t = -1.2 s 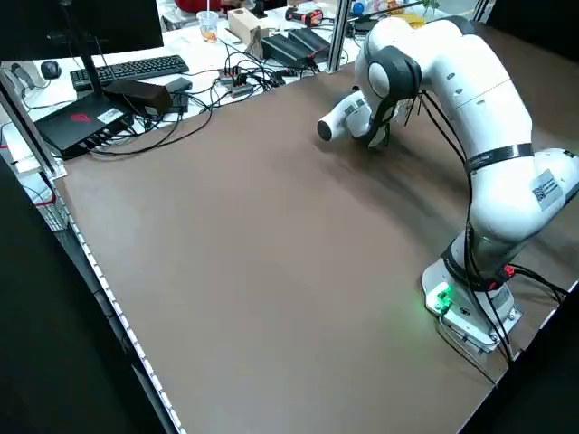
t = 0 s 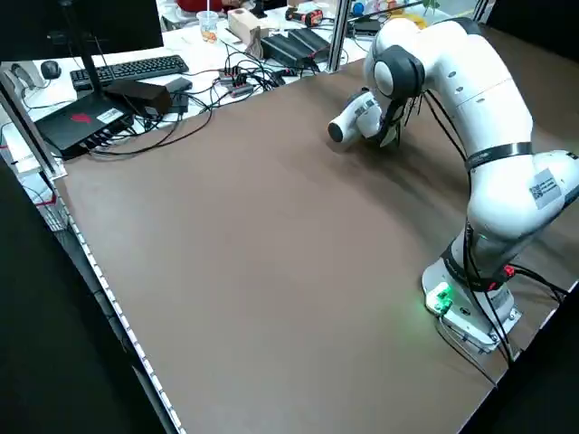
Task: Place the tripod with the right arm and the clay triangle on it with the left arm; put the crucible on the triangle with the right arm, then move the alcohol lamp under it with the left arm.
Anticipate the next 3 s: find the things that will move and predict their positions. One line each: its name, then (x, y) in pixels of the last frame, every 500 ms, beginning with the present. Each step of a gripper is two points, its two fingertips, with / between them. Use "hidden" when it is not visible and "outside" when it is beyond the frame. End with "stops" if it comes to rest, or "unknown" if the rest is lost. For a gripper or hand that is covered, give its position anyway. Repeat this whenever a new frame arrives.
black robot gripper: (398, 146)/(387, 137) (381, 140)/(371, 130) (363, 135)/(356, 124) (351, 118)/(342, 107) (341, 92)/(329, 84) (333, 69)/(317, 63) (330, 54)/(308, 55)

